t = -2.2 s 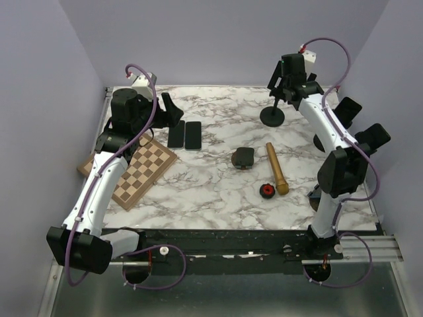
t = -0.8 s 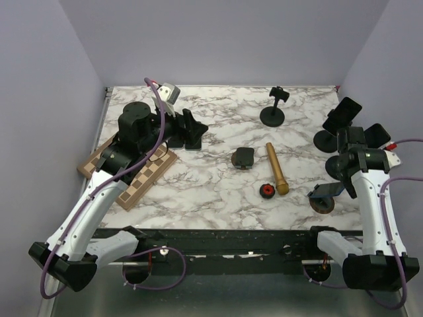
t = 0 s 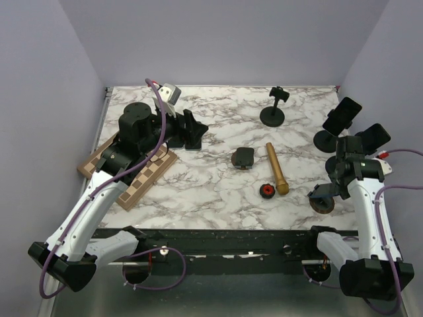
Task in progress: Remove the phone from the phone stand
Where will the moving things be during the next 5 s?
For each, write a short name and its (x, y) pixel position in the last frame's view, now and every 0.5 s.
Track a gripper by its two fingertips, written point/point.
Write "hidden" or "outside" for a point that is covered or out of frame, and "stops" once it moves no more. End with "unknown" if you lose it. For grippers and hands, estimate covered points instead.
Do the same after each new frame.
blue-edged phone: (326, 190) (325, 190) (326, 189) (327, 179) (311, 156) (266, 137) (233, 129) (219, 134) (214, 136) (211, 134) (209, 134)
robot's left gripper: (189, 118)/(208, 126) (188, 117)/(207, 125) (187, 116)/(206, 125) (187, 116)/(206, 125) (183, 115)/(203, 123) (178, 115)/(199, 122) (168, 113)/(189, 119) (164, 112)/(185, 117) (165, 113)/(186, 117) (168, 114)/(188, 118) (170, 115)/(189, 119)
robot's right gripper: (338, 184)/(345, 195) (340, 184)/(345, 193) (340, 185)/(341, 186) (350, 173)/(351, 174) (326, 143)/(327, 144) (266, 117)/(266, 117) (237, 120)/(238, 120) (223, 125)/(224, 125) (219, 126)/(220, 125) (217, 123)/(217, 123) (213, 126)/(222, 120)

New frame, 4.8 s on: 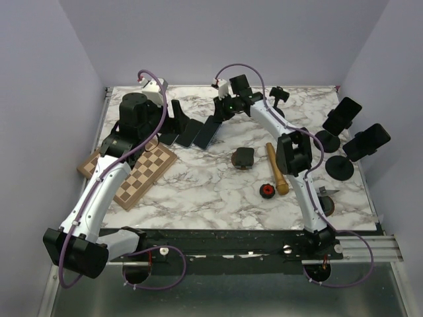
silver-edged black phone: (342, 116) (342, 116) (342, 116) (342, 116) (342, 116) (342, 116) (342, 116) (342, 115) (334, 109) (286, 90) (209, 144)
black round-base phone stand: (332, 132) (332, 132) (332, 132) (332, 132) (332, 132) (332, 132) (332, 132) (331, 132) (318, 129) (275, 113) (208, 166)
robot's left gripper: (169, 115)/(189, 118) (171, 116)/(190, 119) (172, 115)/(191, 119) (174, 115)/(192, 118) (175, 115)/(193, 119) (175, 115)/(193, 119) (175, 115)/(193, 119) (175, 115)/(193, 119) (175, 115)/(193, 118) (175, 114)/(193, 118) (141, 114)/(164, 115)
robot's right gripper: (213, 121)/(215, 120) (217, 125)/(231, 120) (234, 109)/(253, 111) (304, 97)/(325, 109) (308, 96)/(330, 108) (339, 96)/(358, 112) (338, 101)/(356, 116) (339, 105)/(355, 116) (335, 94)/(353, 106) (270, 80)/(293, 82) (197, 139)/(218, 132)

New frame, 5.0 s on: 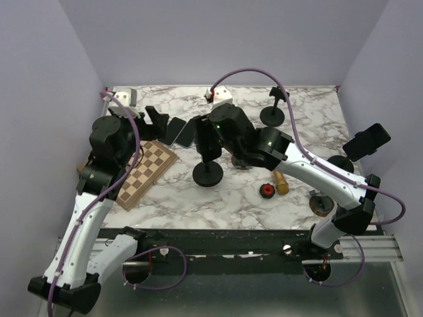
silver-edged black phone: (209, 141) (211, 169) (213, 172) (212, 174) (212, 174) (212, 174) (211, 174) (210, 177) (213, 180) (231, 137) (229, 129)
black round-base phone stand: (208, 164) (210, 183) (210, 185) (209, 187) (209, 187) (209, 187) (207, 187) (204, 187) stops
robot's left gripper: (145, 113)/(167, 114) (159, 156)/(175, 160) (194, 187)/(202, 195) (201, 179)/(207, 184) (205, 180)/(208, 183) (205, 180)/(209, 183) (203, 178)/(206, 181) (201, 182)/(204, 184) (200, 182)/(203, 184) (196, 183)/(199, 185) (182, 179)/(196, 185)
robot's right gripper: (196, 136)/(217, 128) (203, 164)/(222, 158) (202, 166)/(222, 161) (200, 169)/(219, 163) (199, 169)/(219, 163) (199, 169)/(218, 163) (198, 169)/(217, 161) (199, 175)/(211, 162) (200, 186)/(206, 173) (224, 120)/(243, 122) (222, 119)/(239, 124)

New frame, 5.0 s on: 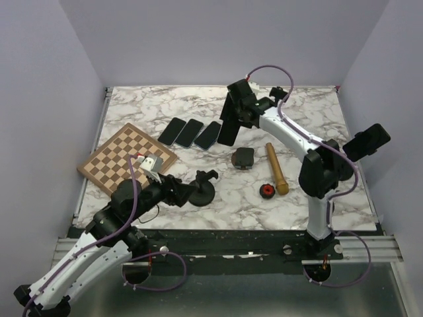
silver-edged black phone: (229, 129) (222, 145) (224, 147) (223, 145) (222, 144) (221, 143) (220, 142) (220, 143) (220, 144) stops
robot's left gripper: (182, 179)/(197, 186) (143, 127)/(167, 138) (137, 115)/(165, 123) (126, 119)/(155, 124) (128, 119)/(157, 124) (129, 119)/(158, 124) stops
robot's right gripper: (222, 118)/(239, 123) (218, 134)/(233, 142) (224, 136)/(237, 146) (223, 135)/(235, 145) (217, 128)/(228, 139) (218, 129)/(230, 140) (219, 130)/(232, 141) (217, 130)/(230, 142) (217, 131)/(233, 141) (221, 131)/(238, 139) (226, 134)/(242, 144)

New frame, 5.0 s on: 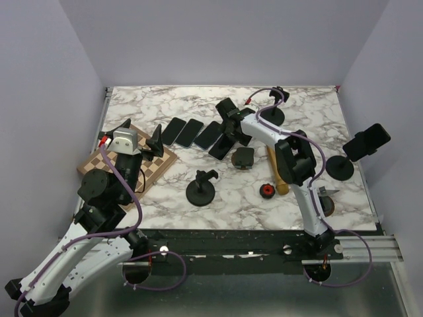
black phone: (172, 131) (172, 131) (171, 130) (165, 128) stops
black phone: (189, 133) (189, 133) (188, 132) (181, 131) stops
blue-edged phone: (208, 135) (208, 134) (206, 133) (198, 130) stops
silver-edged black phone: (222, 146) (221, 146) (218, 144) (213, 140) stops
robot's left gripper: (132, 118)/(160, 123) (132, 119)/(161, 123) (135, 119)/(163, 124) (135, 119)/(163, 124) (135, 119)/(163, 124) (149, 120)/(175, 127) (152, 121)/(179, 130) (164, 123)/(189, 133) (170, 124)/(194, 134) stops
robot's right gripper: (226, 134)/(242, 144) (224, 136)/(241, 145) (212, 131)/(228, 143) (206, 123)/(222, 134) (235, 109)/(256, 116) (277, 108)/(300, 118) (346, 116)/(361, 135) (368, 125)/(379, 145) (370, 124)/(382, 144) (372, 119)/(387, 140) (375, 129)/(389, 149)

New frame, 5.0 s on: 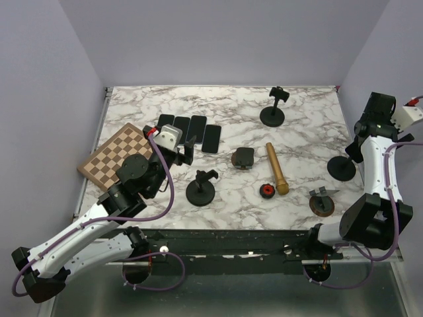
black phone: (368, 143) (368, 143) (366, 141) (363, 137) (338, 124) (287, 135) (251, 167) (241, 175) (239, 174) stops
black round-base phone stand: (351, 159) (351, 158) (349, 157) (345, 151) (318, 139) (272, 158) (242, 187) (234, 193) stops
robot's left gripper: (171, 125)/(195, 135) (172, 125)/(196, 136) (171, 125)/(195, 136) (171, 125)/(195, 136) (169, 125)/(194, 136) (169, 125)/(193, 136) (171, 126)/(196, 137) (185, 159)/(201, 174) (221, 197)/(231, 208) (224, 183)/(231, 187) (227, 180)/(235, 184)
robot's right gripper: (375, 129)/(389, 149) (368, 126)/(384, 144) (368, 127)/(382, 143) (366, 122)/(381, 138) (334, 111)/(351, 123) (276, 124)/(296, 128) (229, 168)/(248, 163) (230, 169)/(249, 165) (226, 169)/(243, 164) stops

